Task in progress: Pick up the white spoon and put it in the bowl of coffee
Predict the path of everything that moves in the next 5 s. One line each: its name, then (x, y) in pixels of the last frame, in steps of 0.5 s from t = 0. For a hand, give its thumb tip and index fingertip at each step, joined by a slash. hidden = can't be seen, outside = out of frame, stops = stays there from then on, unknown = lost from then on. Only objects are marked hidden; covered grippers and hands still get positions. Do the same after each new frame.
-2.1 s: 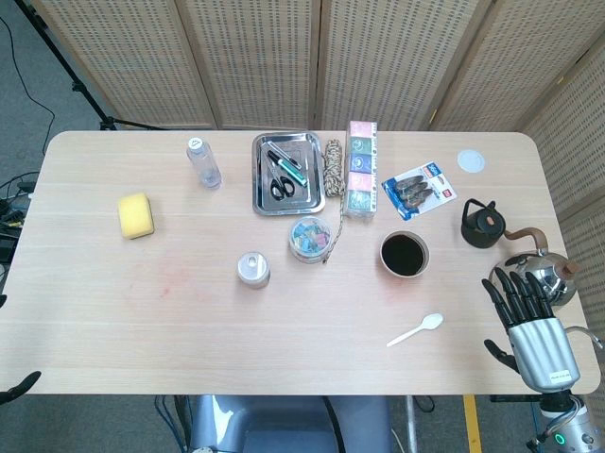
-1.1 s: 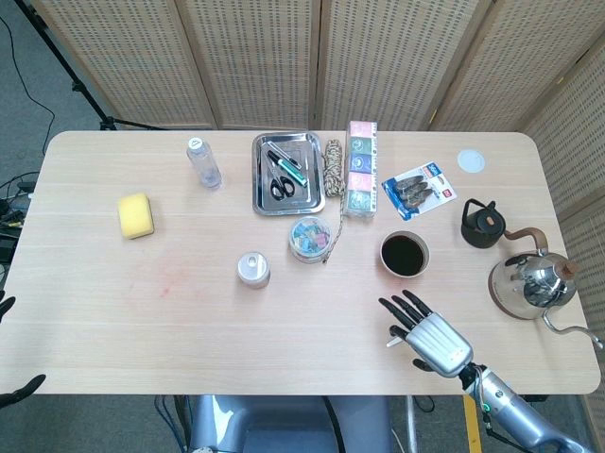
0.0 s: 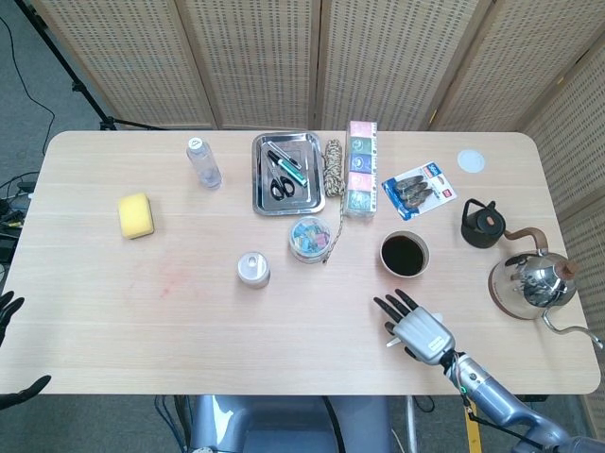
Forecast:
white plastic spoon: (418, 328) (418, 328) (418, 328) (417, 328) (417, 327) (415, 324) (402, 327) (383, 294) (382, 266) (390, 249) (397, 245)
right robot hand: (406, 348)/(389, 329) (403, 345)/(390, 330) (402, 347)/(390, 332) (401, 345)/(392, 334) (399, 342)/(394, 335) (398, 340)/(393, 333) (387, 341)/(383, 334) (369, 302)/(367, 294) (371, 271)/(369, 261) (382, 255)/(380, 241) (390, 250)/(387, 237)

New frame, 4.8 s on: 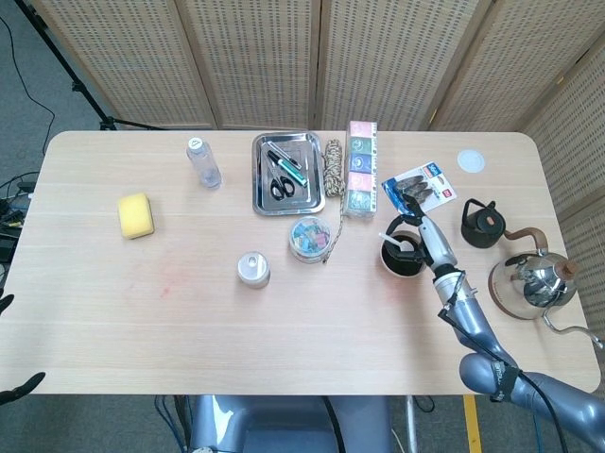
white plastic spoon: (397, 243) (396, 248) (390, 244) (406, 242) (405, 256) (395, 247) (409, 246) (391, 259) (398, 239) (413, 248) (398, 243)
left robot hand: (44, 373)/(13, 295) (48, 371)/(18, 293) (50, 368)/(21, 291) (53, 369)/(26, 291) (54, 371)/(26, 294) (52, 371)/(23, 293) (56, 372)/(29, 294) (57, 372)/(31, 294) (54, 370)/(28, 293) (61, 372)/(39, 294) (61, 372)/(38, 294)
right robot hand: (389, 248)/(388, 235) (390, 254)/(387, 241) (386, 251)/(381, 238) (401, 246)/(398, 234) (399, 260)/(396, 248) (393, 251)/(391, 239) (406, 252)/(404, 238) (389, 264)/(387, 252) (396, 245)/(393, 232) (413, 253)/(412, 239) (396, 249)/(394, 235)

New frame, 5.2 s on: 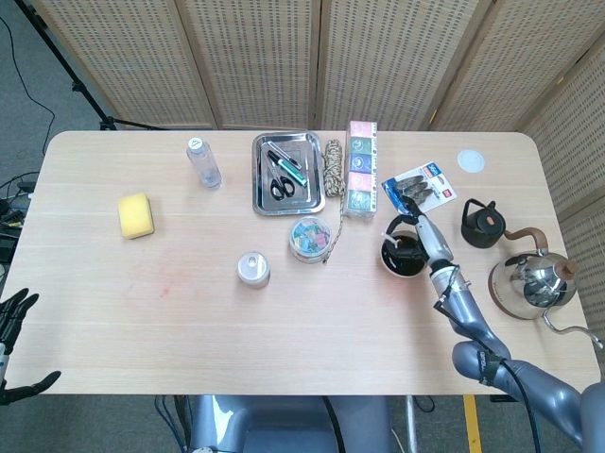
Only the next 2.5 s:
white plastic spoon: (392, 242) (417, 249) (397, 256) (406, 249) (404, 253) (396, 255)
right robot hand: (389, 247)/(388, 234) (419, 249)/(420, 236) (396, 262)/(393, 250) (406, 252)/(405, 240) (407, 261)/(414, 222) (423, 275)/(428, 214)

